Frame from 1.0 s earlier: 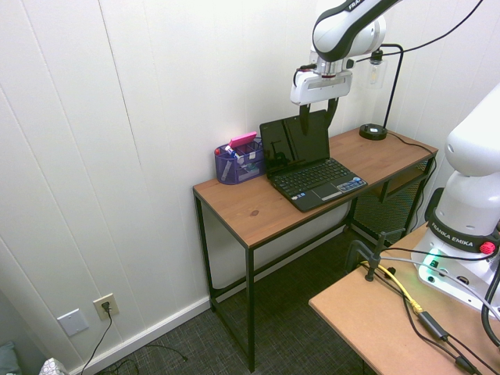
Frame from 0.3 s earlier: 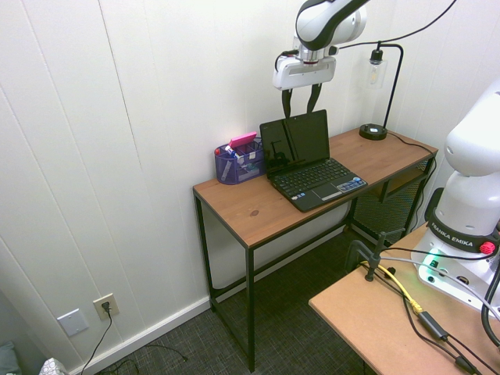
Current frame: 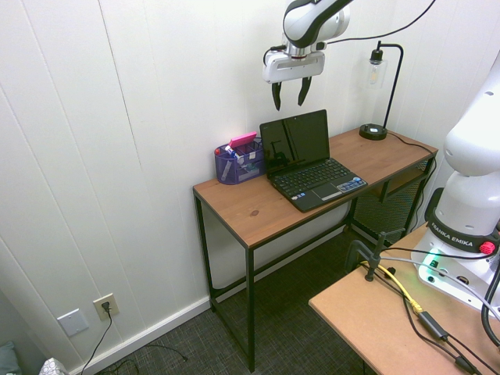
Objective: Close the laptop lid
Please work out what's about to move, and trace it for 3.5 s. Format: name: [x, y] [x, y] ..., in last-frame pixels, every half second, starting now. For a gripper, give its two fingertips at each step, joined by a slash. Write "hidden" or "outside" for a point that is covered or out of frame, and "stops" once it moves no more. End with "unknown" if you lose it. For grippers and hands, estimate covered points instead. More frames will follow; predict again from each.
black laptop: [307, 162] [307, 162] [307, 162] [307, 162] [308, 162] [310, 164] [314, 172] [318, 180]
robot gripper: [278, 110]/[300, 105] [275, 114]/[295, 110] [280, 121]/[291, 119] [285, 124]/[288, 123] [289, 127]/[291, 127] [298, 134]/[301, 134] [305, 154]/[308, 154] [313, 175]/[315, 174]

